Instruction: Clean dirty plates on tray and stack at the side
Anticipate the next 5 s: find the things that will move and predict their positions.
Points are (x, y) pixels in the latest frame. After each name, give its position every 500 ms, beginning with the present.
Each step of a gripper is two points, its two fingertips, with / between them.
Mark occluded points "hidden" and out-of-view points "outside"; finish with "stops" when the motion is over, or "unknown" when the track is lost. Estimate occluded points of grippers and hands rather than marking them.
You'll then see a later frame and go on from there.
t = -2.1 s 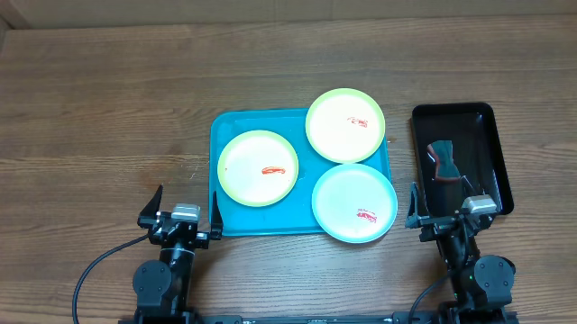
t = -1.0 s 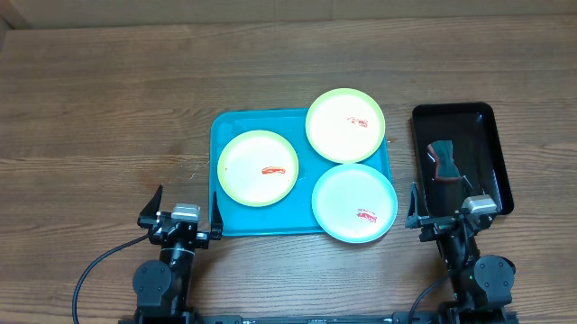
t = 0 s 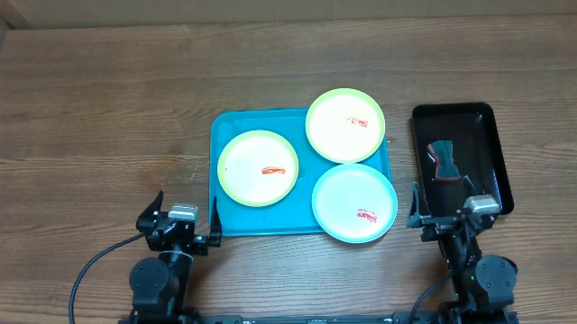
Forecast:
green and pink sponge: (444, 161) (444, 161) (444, 161) (444, 161) (444, 161) (444, 161) (444, 161) (444, 161) (448, 152) (445, 142) (412, 139)
left gripper: (161, 191)/(215, 197) (174, 165)/(209, 182) (220, 144)/(219, 167) (229, 157)/(224, 163) (230, 158)/(224, 164) stops
right gripper: (415, 183)/(466, 176) (430, 151)/(479, 150) (433, 130)/(464, 136) (442, 144)/(466, 148) (455, 144)/(478, 148) (452, 143)/(476, 148) (446, 146)/(469, 152) (439, 156)/(458, 159) (441, 149)/(457, 153) (439, 138)/(454, 143) (405, 137)/(421, 141)

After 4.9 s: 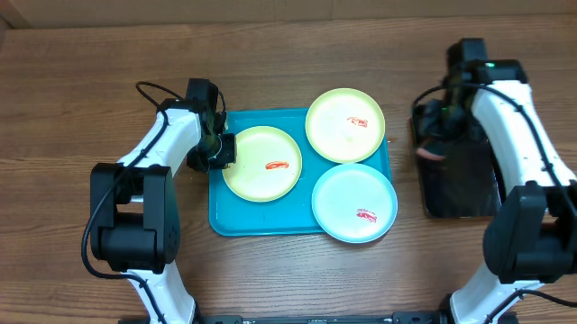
green and pink sponge: (431, 140) (296, 139) (279, 152) (263, 165) (272, 171) (257, 159) (259, 158) (264, 158) (269, 157) (275, 152) (275, 171)
right gripper: (424, 137)/(440, 140) (292, 137)/(305, 142) (274, 150)/(288, 154) (257, 163)/(271, 165) (265, 170)/(280, 172) (252, 157)/(265, 160) (253, 156)/(267, 159) (258, 157)/(272, 159) (262, 156)/(277, 158) (268, 151)/(283, 153) (268, 170)/(283, 170)

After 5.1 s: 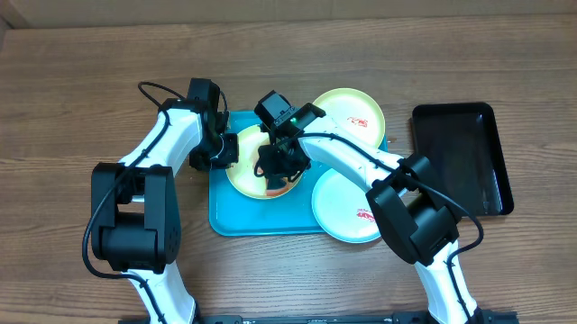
yellow-green plate: (265, 161) (265, 161) (264, 166) (265, 164) (266, 163) (267, 164) (256, 152) (237, 139) (228, 130) (240, 124) (257, 133)
green and pink sponge: (275, 176) (277, 140) (283, 170) (318, 126) (354, 82) (368, 65) (368, 68) (368, 69) (369, 71) stops
left gripper: (236, 158)/(230, 163) (236, 158)/(230, 163) (236, 160)/(230, 165) (237, 161)/(230, 165) (237, 161)/(231, 165) (238, 160)/(232, 165) (230, 146)/(224, 151) (215, 138)/(210, 142) (210, 138)/(204, 141) (222, 132)/(215, 135) (235, 142)/(229, 146)
right gripper: (268, 175)/(283, 175) (270, 140)/(284, 141) (276, 170)/(291, 170) (315, 124)/(325, 128) (353, 78)/(359, 87) (369, 61)/(372, 71) (369, 63)/(372, 74) (369, 64)/(372, 75) (369, 66)/(373, 77) stops

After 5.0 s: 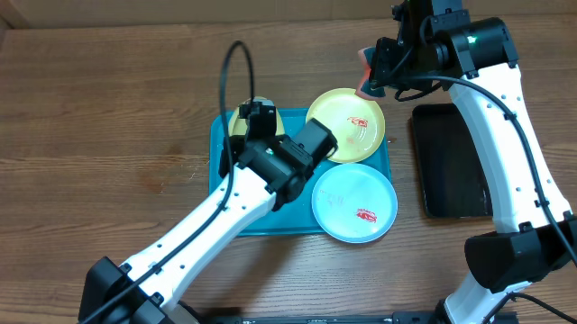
yellow-green plate: (256, 131) (237, 155) (159, 163) (147, 171) stops
light blue plate: (354, 202) (354, 202) (354, 202) (354, 202) (354, 202) (354, 202) (355, 204) (332, 196) (287, 176) (281, 170) (281, 169)
green and pink sponge: (371, 74) (371, 74) (371, 74) (371, 74) (371, 74) (371, 73) (371, 73) (366, 77) (352, 91) (312, 134) (306, 169)
left gripper: (234, 140)/(228, 145) (217, 158)/(211, 163) (134, 172)/(128, 178) (126, 178)/(118, 186) (240, 148)/(235, 159) (314, 164)/(309, 174) (329, 184)/(323, 190) (307, 179)/(300, 185) (264, 163)/(257, 169) (255, 166)/(248, 173) (255, 165)/(248, 172)
right gripper: (371, 68)/(374, 79) (371, 68)/(374, 79) (371, 68)/(374, 79) (371, 68)/(374, 79) (371, 68)/(374, 79) (371, 68)/(374, 79) (371, 67)/(374, 78) (366, 72)/(370, 83) (351, 87)/(358, 96) (308, 132)/(319, 137) (299, 168)/(314, 170)

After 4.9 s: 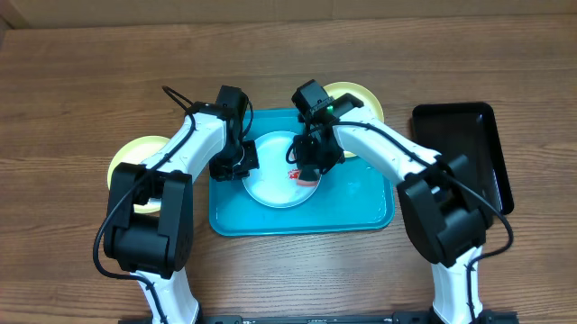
green and pink sponge: (307, 168) (298, 175) (303, 175) (301, 176) (295, 178) (290, 180) (293, 179) (300, 175) (301, 166) (298, 154) (309, 135)
right gripper: (300, 167)/(316, 169) (291, 174)/(307, 175) (296, 173)/(312, 176) (294, 174)/(309, 176) (288, 177)/(304, 177) (283, 179)/(299, 179) (286, 178)/(302, 178) (293, 174)/(308, 176) (294, 165)/(309, 167) (291, 153)/(306, 155) (303, 133)/(317, 137)

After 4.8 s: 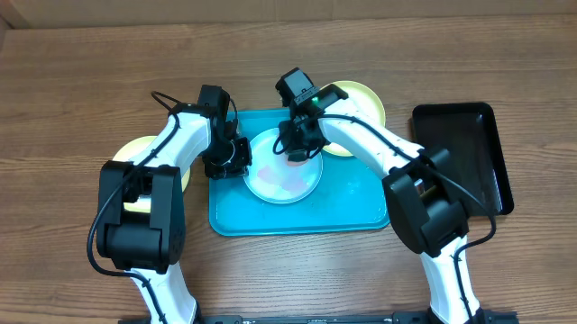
light blue plate: (283, 166) (279, 168) (264, 168) (243, 158) (243, 147) (256, 152) (261, 155) (234, 155) (207, 155) (186, 156) (185, 159)
green and pink sponge: (297, 147) (328, 117) (358, 94) (376, 88) (377, 90) stops
left gripper: (252, 162)/(245, 168) (248, 164)/(241, 171) (238, 168)/(232, 173) (222, 167)/(216, 171) (220, 160)/(213, 164) (233, 160)/(227, 164) (237, 160)/(231, 165) (207, 164)/(201, 169) (176, 168)/(171, 174) (152, 172)/(148, 178) (152, 174)/(147, 180)
right gripper: (289, 146)/(305, 148) (324, 114)/(335, 120) (358, 90)/(364, 99) (376, 84)/(381, 93) (377, 85)/(382, 95) stops

